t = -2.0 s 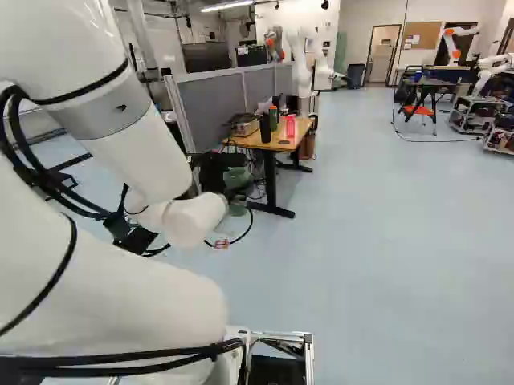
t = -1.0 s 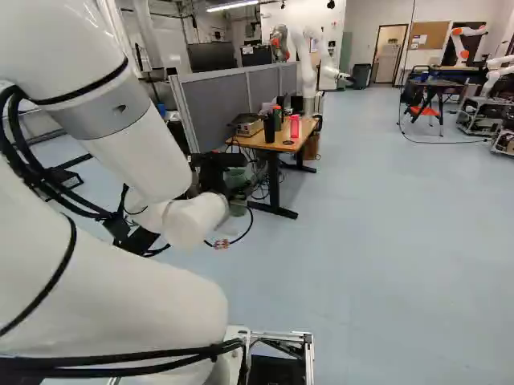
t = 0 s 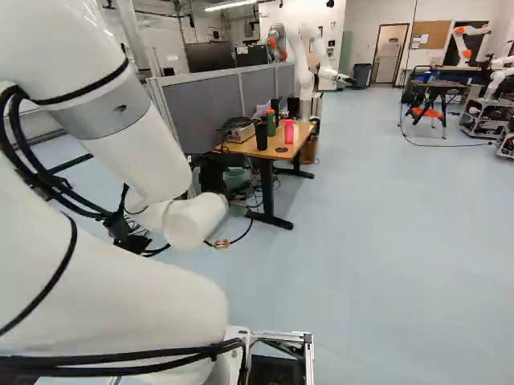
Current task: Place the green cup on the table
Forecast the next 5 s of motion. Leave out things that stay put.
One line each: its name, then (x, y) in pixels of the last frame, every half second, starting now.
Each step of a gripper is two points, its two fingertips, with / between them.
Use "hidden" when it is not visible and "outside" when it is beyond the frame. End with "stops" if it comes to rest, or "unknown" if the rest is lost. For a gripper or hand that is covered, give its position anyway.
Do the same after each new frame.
green cup: (237, 191) (237, 191) (237, 192) (238, 187) (242, 176) (247, 165) (251, 157) (254, 154) stops
black robot gripper: (226, 184)/(251, 187) (226, 184)/(251, 187) (226, 184)/(251, 187) (228, 179)/(252, 182) (232, 169)/(255, 172) (237, 158)/(259, 161) (242, 150)/(262, 153) (245, 147)/(265, 149) stops

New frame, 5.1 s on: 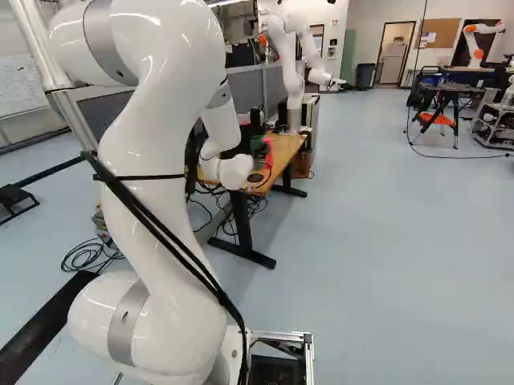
green cup: (257, 152) (256, 160) (254, 163) stops
black robot gripper: (249, 147)/(267, 149) (248, 154)/(266, 157) (247, 158)/(265, 160) (243, 157)/(270, 161) (239, 155)/(268, 158) (236, 153)/(265, 156) (233, 156)/(263, 160) (231, 159)/(263, 162) (228, 164)/(262, 167) (225, 172)/(261, 176) (221, 180)/(260, 185)

